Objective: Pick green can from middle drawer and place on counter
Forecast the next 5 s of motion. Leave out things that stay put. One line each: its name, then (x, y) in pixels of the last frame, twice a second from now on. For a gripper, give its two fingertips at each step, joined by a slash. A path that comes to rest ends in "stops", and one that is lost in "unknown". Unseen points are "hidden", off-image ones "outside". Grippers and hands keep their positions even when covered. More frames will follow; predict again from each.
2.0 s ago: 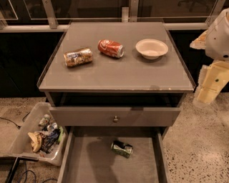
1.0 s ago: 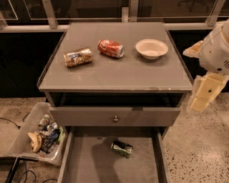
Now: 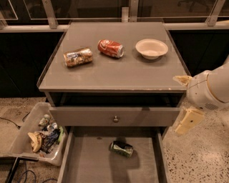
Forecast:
robot gripper: (173, 78)/(176, 134) (168, 89)/(169, 143) (161, 103)/(159, 155) (156, 114)/(153, 163) (152, 120)/(145, 164) (148, 125)/(142, 169) (145, 131)/(138, 173) (140, 139)/(132, 179) (136, 141)/(126, 179) (132, 139)/(122, 176) (128, 135)/(118, 171)

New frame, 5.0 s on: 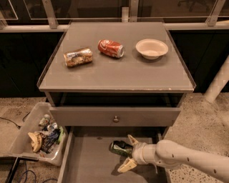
green can: (122, 149) (122, 149) (122, 149) (122, 149) (122, 149) (121, 148) (121, 147) (125, 147) (130, 150) (136, 151) (139, 149)
robot gripper: (128, 135)/(118, 171) (127, 134)/(116, 168) (127, 133)/(116, 166) (126, 134)/(115, 163) (124, 137)/(116, 158) (122, 139)/(116, 155) (122, 140)/(116, 152) (125, 141)/(120, 153) (131, 143)/(125, 155) (136, 144)/(131, 158) (140, 142)/(135, 157)

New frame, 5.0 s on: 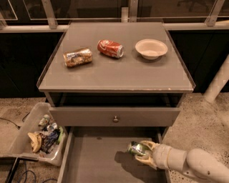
green can: (139, 149) (143, 142) (148, 133) (149, 130) (152, 123) (155, 104) (155, 80) (153, 76) (147, 66) (142, 61) (137, 57)
robot gripper: (140, 142)/(135, 157) (143, 134)/(139, 150) (149, 124)/(145, 142) (150, 122)/(146, 139) (153, 114)/(149, 132) (157, 94)/(153, 116) (157, 68)/(154, 93) (155, 65)/(152, 89) (148, 53)/(145, 75) (142, 50)/(139, 70) (136, 46)/(132, 64)

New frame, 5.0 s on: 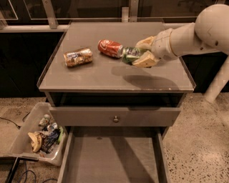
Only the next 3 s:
green can: (137, 57) (131, 61) (129, 65) (127, 66) (127, 66) (128, 67) (128, 69)
robot gripper: (136, 46)/(132, 64) (130, 50)/(127, 67) (127, 54)/(125, 70) (125, 55)/(123, 71) (125, 55)/(123, 71) (126, 53)/(124, 75) (128, 46)/(126, 83)

